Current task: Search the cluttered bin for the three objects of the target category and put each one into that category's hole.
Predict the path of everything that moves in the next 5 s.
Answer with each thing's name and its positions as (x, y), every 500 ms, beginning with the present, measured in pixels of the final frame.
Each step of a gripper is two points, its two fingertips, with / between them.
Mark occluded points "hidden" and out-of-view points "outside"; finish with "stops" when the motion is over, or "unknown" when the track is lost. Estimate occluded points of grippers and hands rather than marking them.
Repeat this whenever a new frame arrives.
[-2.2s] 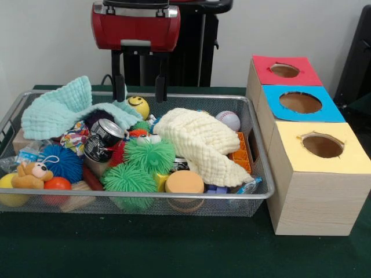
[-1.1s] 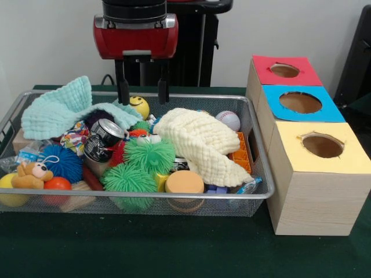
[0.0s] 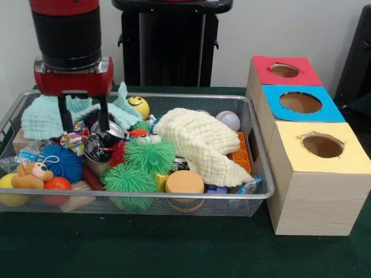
crushed black soda can: (103, 141) (103, 141) (103, 141) (103, 141) (103, 141) (103, 141) (103, 140) (101, 140) (98, 138) (96, 137) (94, 137)
gripper: (96, 132)/(70, 133) (84, 145)/(58, 147) (86, 141)/(61, 144) (93, 135)/(67, 138) (85, 139)/(60, 142) (91, 139)/(67, 143) (99, 139)/(76, 143) (91, 141)/(68, 145) (86, 140)/(64, 144) (77, 140)/(54, 143) (76, 141)/(54, 146)

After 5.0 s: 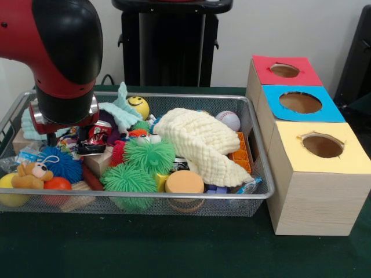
multicolored fabric scrunchie: (72, 141) (72, 142) (73, 141) (75, 140) (75, 140) (75, 140) (75, 140) (77, 142) (81, 144) (85, 145) (87, 141)
crushed black soda can: (94, 137) (94, 136) (96, 142) (90, 174) (85, 185) stops
gripper: (76, 141)/(54, 146) (76, 140)/(54, 146) (71, 138)/(49, 143) (46, 141)/(23, 145) (39, 141)/(15, 145) (39, 140)/(14, 144) (48, 135)/(25, 140) (73, 143)/(51, 149) (84, 151)/(63, 157) (94, 153)/(73, 160) (99, 147)/(78, 154)

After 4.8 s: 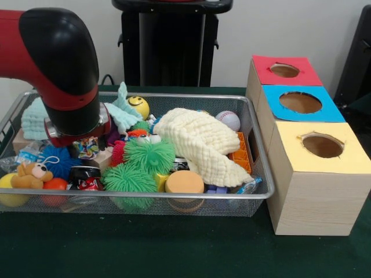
multicolored fabric scrunchie: (86, 144) (88, 136) (87, 131) (86, 137) (85, 139) (86, 142) (87, 145) (92, 145) (106, 136) (121, 114) (161, 90)
gripper: (98, 152)/(77, 159) (98, 133)/(78, 140) (95, 124)/(74, 131) (94, 126)/(73, 133) (91, 130)/(71, 137) (88, 134)/(71, 139) (79, 141)/(79, 141) (81, 144)/(81, 144) (97, 134)/(97, 134) (108, 111)/(108, 111) (152, 82)/(152, 82)

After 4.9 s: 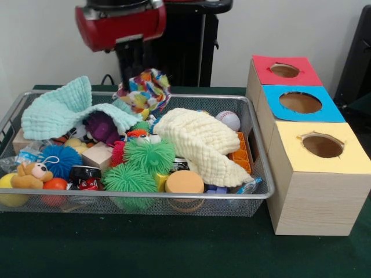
multicolored fabric scrunchie: (144, 93) (229, 80) (310, 78) (346, 93) (337, 114) (319, 126) (316, 126) (318, 132) (324, 139) (331, 141) (334, 143)
gripper: (137, 88)/(137, 88) (213, 75)/(213, 75) (297, 76)/(297, 76) (339, 92)/(339, 92) (324, 116)/(324, 116) (301, 128)/(301, 128) (300, 126)/(300, 126) (304, 133)/(304, 133) (310, 142)/(310, 142) (319, 143)/(319, 143) (321, 144)/(321, 144)

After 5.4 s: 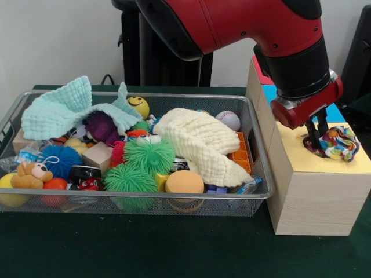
gripper: (322, 146)/(322, 146) (332, 141)/(314, 154) (332, 140)/(315, 153) (331, 139)/(314, 151) (325, 141)/(325, 141) (322, 140)/(322, 140) (321, 140)/(318, 142) (325, 133)/(308, 144) (324, 130)/(308, 141) (291, 111)/(274, 120) (259, 100)/(240, 107)

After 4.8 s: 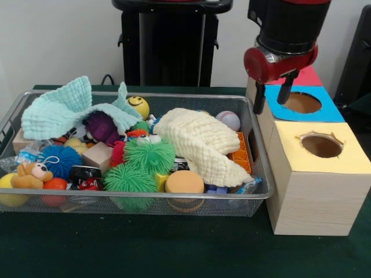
gripper: (279, 105)/(261, 113) (252, 101)/(232, 108) (217, 109)/(196, 115) (199, 117)/(178, 122) (196, 124)/(176, 130) (193, 128)/(173, 135) (192, 128)/(174, 135) (196, 131)/(179, 139) (198, 138)/(189, 142) (197, 143)/(197, 143) (204, 130)/(204, 130)

